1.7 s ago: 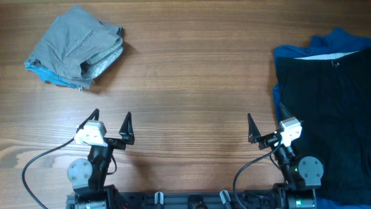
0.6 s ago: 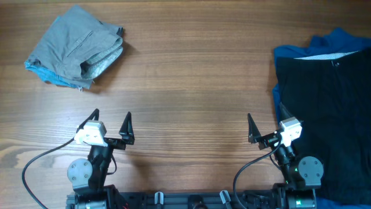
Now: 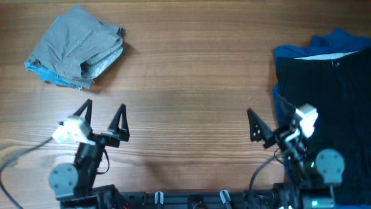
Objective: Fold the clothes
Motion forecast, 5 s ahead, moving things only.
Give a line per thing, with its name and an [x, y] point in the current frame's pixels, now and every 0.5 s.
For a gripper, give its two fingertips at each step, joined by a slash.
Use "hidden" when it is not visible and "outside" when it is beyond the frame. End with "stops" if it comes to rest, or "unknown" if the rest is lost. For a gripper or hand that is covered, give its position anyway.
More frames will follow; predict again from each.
black shorts: [330, 123] [330, 123] [330, 123] [334, 122] [291, 113] [219, 103] [203, 101] [167, 93] [157, 91] [160, 90] [173, 86]
robot's left gripper: [91, 100]/[122, 105] [89, 73]/[116, 64] [90, 74]/[117, 65] [91, 78]/[117, 69] [80, 72]/[108, 63] [85, 70]/[110, 67] [185, 85]/[185, 85] [111, 68]/[111, 67] [118, 66]/[124, 65] [111, 66]/[124, 65] [108, 64]/[127, 63]
robot's right gripper: [250, 110]/[277, 96] [264, 48]/[289, 52] [271, 74]/[290, 81] [295, 81]/[297, 82] [286, 25]/[286, 25] [199, 61]/[225, 54] [244, 46]/[267, 53] [233, 74]/[251, 78] [231, 36]/[246, 41] [231, 45]/[231, 45] [259, 28]/[278, 36]

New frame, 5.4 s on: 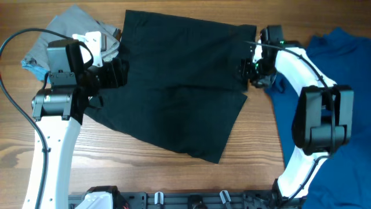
black shorts: [173, 86] [181, 78] [186, 71] [187, 71] [187, 71] [187, 71] [188, 70] [191, 68] [190, 70] [191, 83] [198, 98]
robot's left gripper: [107, 64]/[128, 64] [105, 80]/[125, 78] [107, 94]/[125, 91] [119, 91]/[132, 89] [124, 90]/[124, 90] [115, 102]/[134, 98] [107, 118]/[124, 109] [120, 124]/[124, 121] [128, 125]/[128, 125] [88, 110]/[88, 110] [90, 128]/[90, 128]
robot's right gripper: [235, 77]/[252, 83] [240, 97]/[242, 98] [251, 72]/[263, 78] [247, 112]/[259, 117] [245, 111]/[249, 112] [249, 119]/[263, 126] [246, 126]/[246, 126] [261, 111]/[261, 111] [262, 109]/[263, 109] [293, 89]/[294, 89] [285, 58]/[285, 58]

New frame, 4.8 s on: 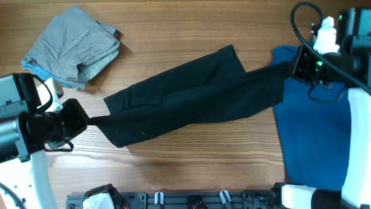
black shorts: [195, 99] [203, 98] [208, 97] [206, 99] stops
robot's left gripper: [87, 118]/[87, 118] [100, 121]/[108, 115] [146, 105]/[160, 103] [150, 107]/[154, 106] [143, 111]/[156, 109] [149, 109]/[161, 108] [151, 111]/[167, 111] [149, 104]/[167, 107] [158, 110]/[168, 111] [161, 111]/[161, 111] [155, 111]/[167, 112]
robot's right gripper: [289, 67]/[289, 67] [277, 50]/[277, 51] stops

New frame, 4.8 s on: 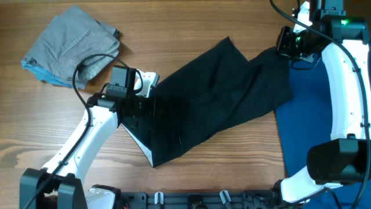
black shorts: [208, 100] [207, 101] [207, 101] [208, 100] [209, 98] [204, 101] [196, 100] [184, 100] [184, 101] [189, 99] [194, 97]
robot's left gripper: [158, 105]/[168, 107] [151, 117]/[163, 118] [153, 114]/[165, 113] [157, 112]/[158, 112] [145, 125]/[145, 125] [125, 126]/[141, 119] [147, 122]/[147, 122] [94, 93]/[96, 92] [129, 130]/[137, 127] [117, 104]/[130, 99] [108, 121]/[125, 114]
robot's right gripper: [277, 50]/[278, 50] [277, 50]/[278, 50] [277, 51]/[278, 51] [278, 48]/[279, 48] [267, 38]/[268, 38] [243, 41]/[259, 41] [262, 75]/[263, 75] [234, 86]/[239, 87] [218, 48]/[222, 48] [250, 54]/[254, 56] [256, 89]/[257, 91]

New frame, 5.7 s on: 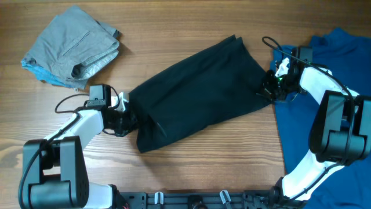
black shorts: [200, 93] [144, 95] [165, 98] [168, 98] [168, 98] [168, 98] [168, 93] [176, 81] [180, 76] [183, 73] [160, 42]
robot's left gripper: [145, 123]/[146, 122] [102, 82]/[102, 81] [176, 88]/[189, 88] [148, 91]/[148, 91] [131, 109]/[144, 104] [149, 119]/[166, 114] [142, 108]/[156, 106] [144, 105]/[144, 105] [143, 108]/[165, 97] [163, 81]/[176, 66] [166, 80]/[167, 80]
robot's right gripper: [256, 90]/[258, 92] [257, 72]/[258, 72] [253, 70]/[260, 73] [191, 89]/[192, 89] [199, 87]/[200, 87] [208, 83]/[210, 84] [205, 63]/[207, 63] [214, 98]/[214, 98] [205, 71]/[209, 72] [205, 75]/[209, 75] [226, 70]/[228, 70]

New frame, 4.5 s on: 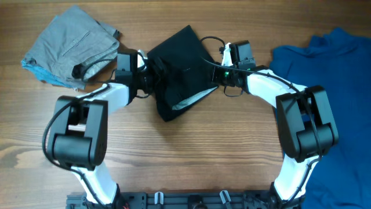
black shorts: [183, 73] [160, 42] [103, 38] [70, 43] [72, 44] [71, 44] stops
robot's left gripper: [163, 81]/[176, 66] [166, 80]/[167, 80] [73, 12]/[74, 11] [35, 62]/[44, 42] [76, 55]/[80, 52] [58, 62]/[102, 69] [59, 81]/[99, 80] stops
robot's right gripper: [205, 75]/[209, 75] [226, 70]/[228, 70] [230, 74]/[232, 75] [230, 75]/[233, 76] [232, 85]/[234, 86] [258, 66]/[262, 65] [259, 94]/[290, 86] [262, 89]/[298, 75] [247, 115]/[278, 100] [243, 117]/[271, 106] [243, 117]/[271, 106]

